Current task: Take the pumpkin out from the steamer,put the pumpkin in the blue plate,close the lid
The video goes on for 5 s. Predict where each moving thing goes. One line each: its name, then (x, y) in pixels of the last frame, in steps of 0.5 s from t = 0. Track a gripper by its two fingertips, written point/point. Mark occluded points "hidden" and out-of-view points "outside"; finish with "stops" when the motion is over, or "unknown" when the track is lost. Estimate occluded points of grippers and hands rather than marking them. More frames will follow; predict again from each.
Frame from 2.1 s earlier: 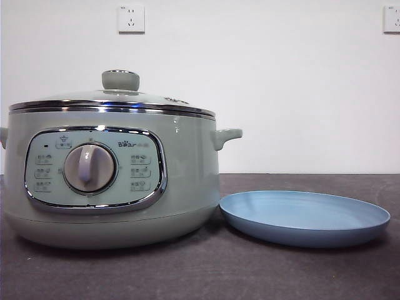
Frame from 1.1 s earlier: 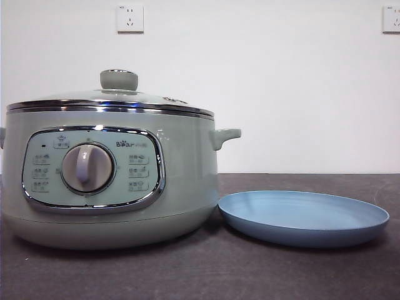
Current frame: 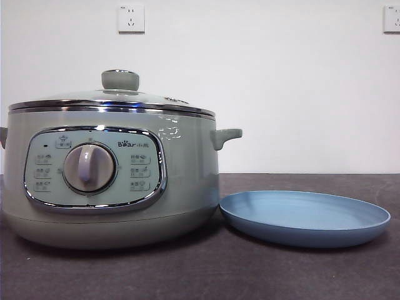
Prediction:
glass steamer lid with knob: (112, 99) (112, 99) (112, 99) (112, 99) (112, 99) (112, 99) (107, 86) hidden hidden hidden hidden
left gripper: outside (18, 19)/(43, 1) (68, 24)/(104, 6) (108, 61)/(151, 41) (110, 86)/(150, 79) (110, 89)/(142, 87) (105, 72)/(134, 70) outside outside outside outside
right gripper: outside (375, 1)/(394, 17) outside outside outside outside outside outside (239, 3)/(279, 52) (125, 34)/(177, 66) (95, 148)/(144, 152)

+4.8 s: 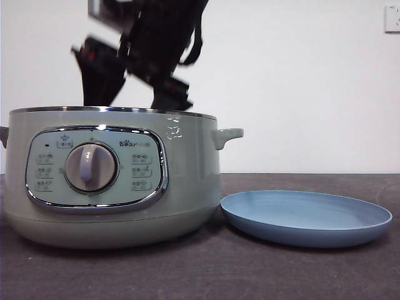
glass steamer lid with knob: hidden hidden hidden hidden (77, 1) (68, 2) (66, 2) (79, 11) (105, 62) (113, 87) (115, 94)
small orange pumpkin: hidden hidden (225, 32) (346, 71) (310, 153) (308, 184) (308, 201) stops
left gripper: outside outside outside outside outside outside outside outside (114, 67)/(144, 65) (113, 72)/(143, 71) (114, 81)/(144, 81)
right gripper: (91, 134)/(148, 142) (102, 169)/(141, 166) (200, 36)/(242, 49) (314, 81)/(366, 86) (279, 160)/(332, 164) (276, 196)/(332, 192) (271, 195)/(329, 193) (275, 91)/(334, 106) (306, 11)/(355, 20) (326, 0)/(368, 4) (328, 0)/(369, 4)

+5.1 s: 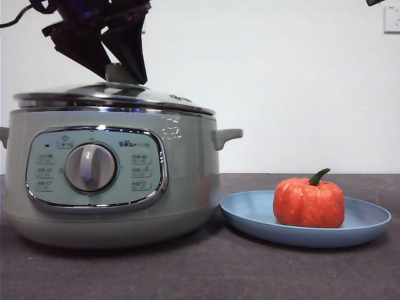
left gripper: (114, 82)/(144, 82) (112, 88)/(144, 87) (112, 89)/(144, 88) (113, 83)/(150, 75) (88, 19)/(128, 14) (46, 4)/(79, 0) (5, 39)/(18, 22) (0, 51)/(14, 33) outside outside outside
right gripper: (328, 0)/(369, 4) (328, 0)/(369, 4) (328, 0)/(369, 4) (328, 0)/(369, 4) (332, 0)/(371, 9) (329, 0)/(362, 14) (336, 0)/(368, 9) stops

